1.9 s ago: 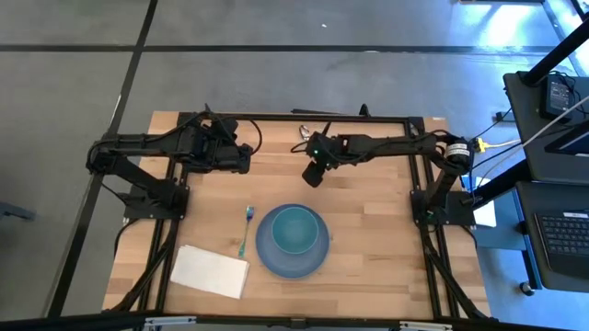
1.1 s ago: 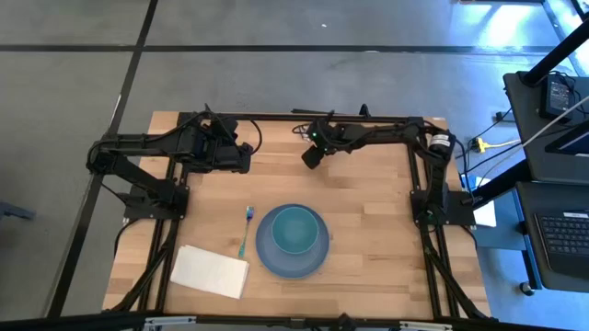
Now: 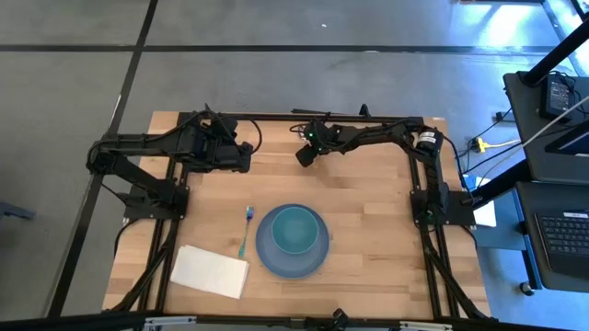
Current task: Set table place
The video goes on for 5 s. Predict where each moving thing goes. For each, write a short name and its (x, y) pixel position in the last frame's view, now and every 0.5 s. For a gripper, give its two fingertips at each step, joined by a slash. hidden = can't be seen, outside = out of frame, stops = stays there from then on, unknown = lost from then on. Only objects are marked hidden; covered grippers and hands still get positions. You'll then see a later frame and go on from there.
metal spoon with orange handle: (317, 143) (316, 143) (324, 154) (329, 197) (318, 222) (309, 238) (304, 234) stops
robot's right gripper: (308, 151)/(313, 147) (310, 152)/(312, 150) (319, 155)/(320, 154) (326, 197)/(327, 195) (316, 223)/(318, 221) (309, 239)/(311, 236) (302, 236)/(303, 234) stops

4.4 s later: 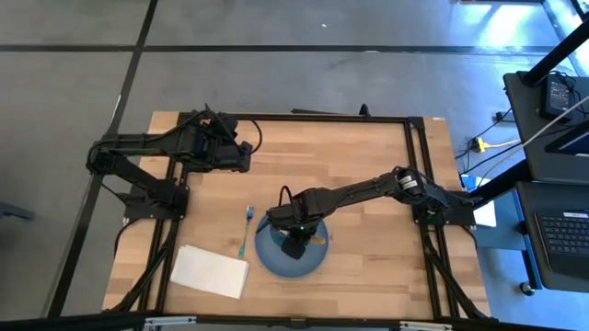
robot's left gripper: (228, 120)/(230, 121) (228, 123)/(231, 125) (230, 127)/(232, 128) (231, 127)/(231, 128) (230, 127)/(231, 128) (230, 126)/(232, 128) (229, 126)/(233, 129) (230, 127)/(234, 130) (222, 114)/(224, 115) (171, 102)/(172, 102) (229, 148)/(229, 148)
robot's right gripper: (301, 240)/(303, 236) (301, 239)/(303, 236) (300, 237)/(302, 233) (298, 236)/(300, 233) (295, 241)/(299, 233) (290, 235)/(296, 222) (318, 236)/(323, 219) (333, 251)/(337, 232) (346, 213)/(351, 193) (369, 188)/(375, 172) (360, 224)/(355, 209)

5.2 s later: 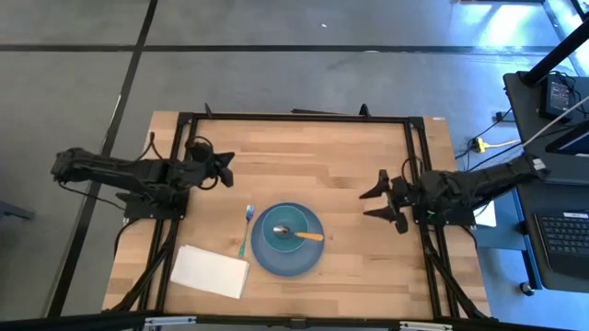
robot's left gripper: (234, 154)/(235, 154) (225, 151)/(227, 152) (225, 165)/(228, 166) (224, 172)/(226, 174) (240, 190)/(240, 191) (246, 191)/(246, 191) (244, 192)/(244, 194) (243, 192)/(243, 196) (241, 189)/(242, 193) (241, 189)/(241, 192) (236, 181)/(236, 183)

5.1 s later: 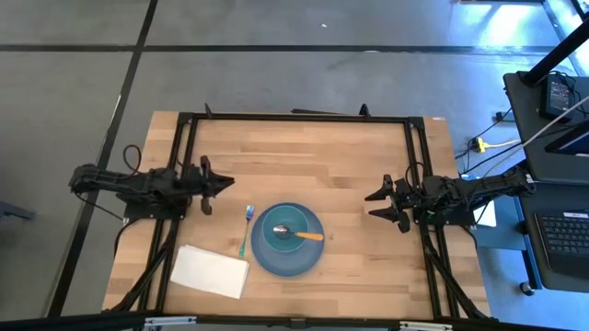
robot's left gripper: (235, 180)/(235, 182) (230, 176)/(230, 177) (230, 176)/(230, 176) (231, 177)/(232, 179) (232, 197)/(231, 201) stops

